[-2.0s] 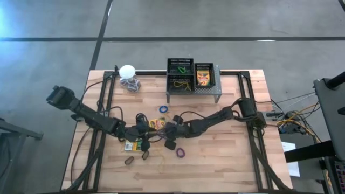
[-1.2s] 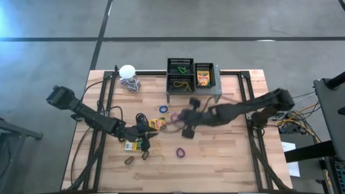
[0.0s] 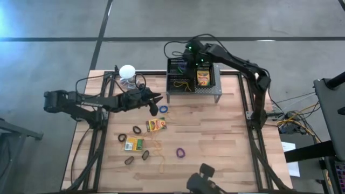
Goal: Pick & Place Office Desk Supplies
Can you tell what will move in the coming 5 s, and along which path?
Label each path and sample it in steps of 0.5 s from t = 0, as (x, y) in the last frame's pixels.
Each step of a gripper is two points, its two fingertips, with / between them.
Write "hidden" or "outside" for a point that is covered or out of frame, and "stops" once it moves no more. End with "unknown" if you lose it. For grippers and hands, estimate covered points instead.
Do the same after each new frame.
black hair tie: (137, 130) (137, 130) hidden hidden hidden hidden (143, 125) (155, 113) (167, 101) (179, 71) (180, 67)
robot's left gripper: (161, 95)/(163, 97) (162, 96)/(163, 99) (163, 114)/(164, 118) (152, 135)/(153, 138) (136, 125)/(138, 128) (136, 125)/(139, 128) (140, 125)/(141, 129) (143, 128)/(144, 129) (166, 99)/(167, 100) (177, 60)/(177, 61) (177, 58)/(178, 59)
robot's right gripper: (187, 67)/(187, 67) (187, 66)/(188, 63) (182, 90)/(183, 86) (183, 133)/(182, 131) (177, 127)/(177, 125) (177, 127)/(177, 125) (176, 127)/(176, 125) (188, 127)/(188, 125) (199, 118)/(200, 116) (198, 111)/(198, 109) (197, 90)/(198, 89)

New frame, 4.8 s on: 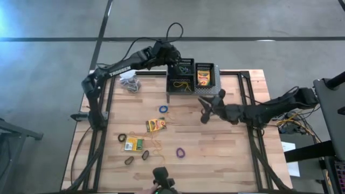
yellow crayon box: (156, 124) (156, 124) (156, 124) (156, 124) (156, 124) (156, 124) (156, 124) (176, 135) (182, 137) stops
robot's left gripper: (176, 57)/(176, 58) (178, 59)/(179, 60) (178, 63)/(179, 65) (177, 57)/(180, 62) (169, 103)/(169, 107) (147, 116)/(149, 119) (154, 120)/(155, 120) (181, 132)/(181, 132) (172, 140)/(171, 140) stops
robot's right gripper: (198, 98)/(199, 97) (200, 72)/(201, 71) (202, 69)/(203, 67) (198, 75)/(200, 73) (189, 106)/(189, 104) (181, 120)/(181, 119) (181, 123)/(181, 121) (190, 136)/(191, 134) (198, 134)/(199, 132) (193, 132)/(195, 129) (187, 138)/(189, 135)

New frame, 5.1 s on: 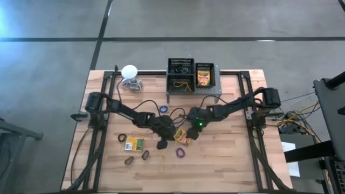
yellow crayon box: (182, 137) (180, 137) (181, 136) (181, 135) (184, 131) (189, 124) (191, 121) (190, 121) (189, 122) (189, 124) (191, 125)
robot's left gripper: (174, 140)/(174, 140) (174, 138)/(174, 138) (175, 138)/(175, 138) (176, 137)/(176, 137) (175, 135)/(175, 135) (177, 134)/(177, 134) (184, 121)/(183, 130) (186, 120)/(185, 126) (186, 123)/(185, 126) (188, 123)/(188, 129) (187, 124)/(187, 128)
robot's right gripper: (186, 139)/(188, 135) (183, 138)/(186, 135) (182, 140)/(183, 137) (183, 138)/(186, 134) (184, 136)/(185, 136) (192, 130)/(192, 129) (192, 126)/(192, 125) stops

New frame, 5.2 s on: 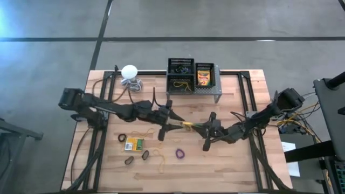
yellow crayon box: (191, 126) (192, 117) (190, 117) (189, 118) (169, 121) (168, 122) (168, 124) (186, 104) (202, 75) (204, 72) (204, 75)
robot's left gripper: (184, 121)/(183, 128) (182, 119)/(180, 130) (183, 115)/(181, 124) (185, 120)/(185, 122) (169, 120)/(169, 121) (169, 123)/(169, 124) (169, 123)/(168, 125) (170, 127)/(169, 135) (176, 133)/(174, 140) stops
robot's right gripper: (192, 126)/(192, 125) (193, 117)/(193, 116) (190, 117)/(190, 116) (184, 121)/(185, 118) (191, 125)/(193, 118) (174, 128)/(174, 120) (171, 126)/(171, 125) (186, 119)/(186, 118) (204, 68)/(204, 67) (204, 71)/(204, 71) (203, 73)/(203, 73)

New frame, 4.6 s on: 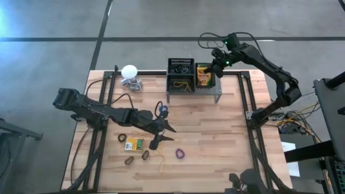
purple hair tie: (180, 154) (180, 154) (180, 154) (180, 154) (180, 154) (180, 154) (180, 154) (181, 155) (183, 150) (184, 124) (182, 75)
robot's left gripper: (176, 133)/(174, 140) (176, 133)/(174, 140) (176, 133)/(174, 140) (176, 132)/(174, 140) (176, 131)/(174, 139) (154, 125)/(155, 132) (158, 127)/(159, 133) (158, 124)/(159, 130) (158, 124)/(159, 130) (158, 123)/(159, 130) (159, 112)/(162, 118)
robot's right gripper: (204, 71)/(204, 71) (203, 73)/(204, 73) (204, 72)/(206, 69) (203, 70)/(204, 67) (199, 72)/(200, 68) (192, 124)/(192, 120) (184, 153)/(182, 147) (179, 155)/(176, 151) (185, 149)/(185, 149) (182, 128)/(182, 128) (186, 65)/(186, 65)

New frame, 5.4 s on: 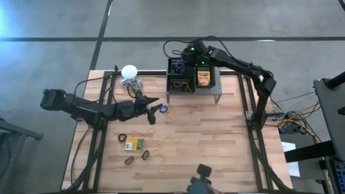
robot's left gripper: (159, 99)/(163, 104) (161, 103)/(164, 109) (149, 111)/(151, 116) (147, 105)/(149, 110) (146, 93)/(149, 98) (145, 91)/(149, 95) (143, 128)/(146, 131) (139, 140)/(142, 142) (139, 144)/(143, 146) (142, 145)/(144, 146) (157, 148)/(157, 148)
robot's right gripper: (183, 63)/(183, 63) (179, 65)/(181, 62) (179, 81)/(179, 77) (180, 89)/(180, 85) (183, 68)/(184, 65) (183, 78)/(184, 76) (191, 102)/(191, 101) (195, 123)/(195, 121) (192, 124)/(192, 123) (192, 124)/(192, 123) (192, 129)/(192, 127)

